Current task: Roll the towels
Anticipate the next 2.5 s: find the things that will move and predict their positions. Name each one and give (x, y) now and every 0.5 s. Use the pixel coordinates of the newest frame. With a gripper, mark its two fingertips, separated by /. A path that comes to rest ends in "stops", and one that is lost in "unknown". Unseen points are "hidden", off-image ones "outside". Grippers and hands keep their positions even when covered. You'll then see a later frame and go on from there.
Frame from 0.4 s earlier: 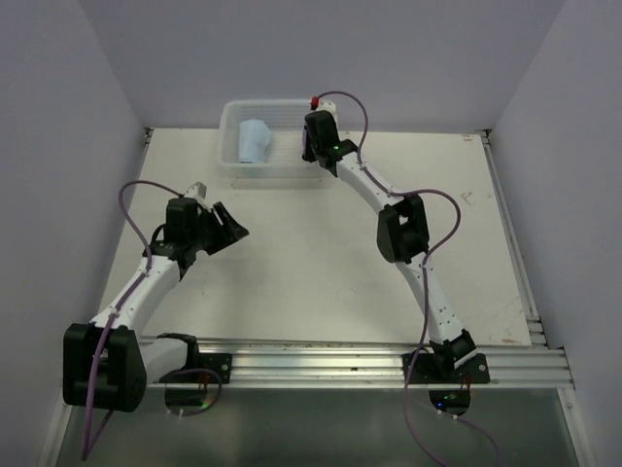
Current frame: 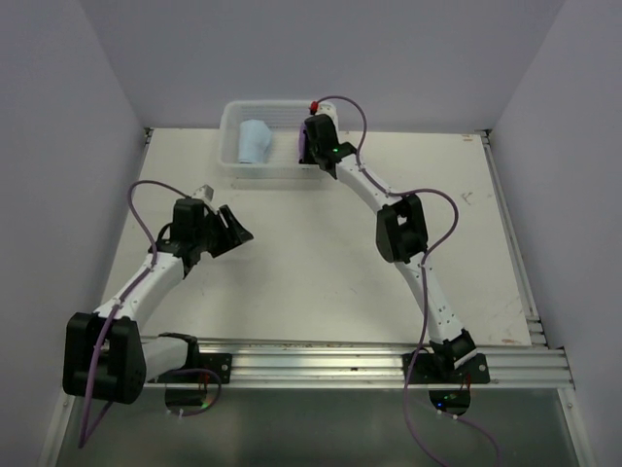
robot's left gripper: (236, 244)/(251, 237) (238, 245)/(253, 238) (239, 246)/(254, 239) (235, 237)/(252, 230) (212, 208)/(235, 202) (202, 204)/(227, 198)
robot's right gripper: (308, 155)/(313, 155) (308, 153)/(319, 154) (309, 151)/(323, 153) (297, 121)/(325, 123) (335, 130)/(368, 134) (395, 213)/(431, 220)

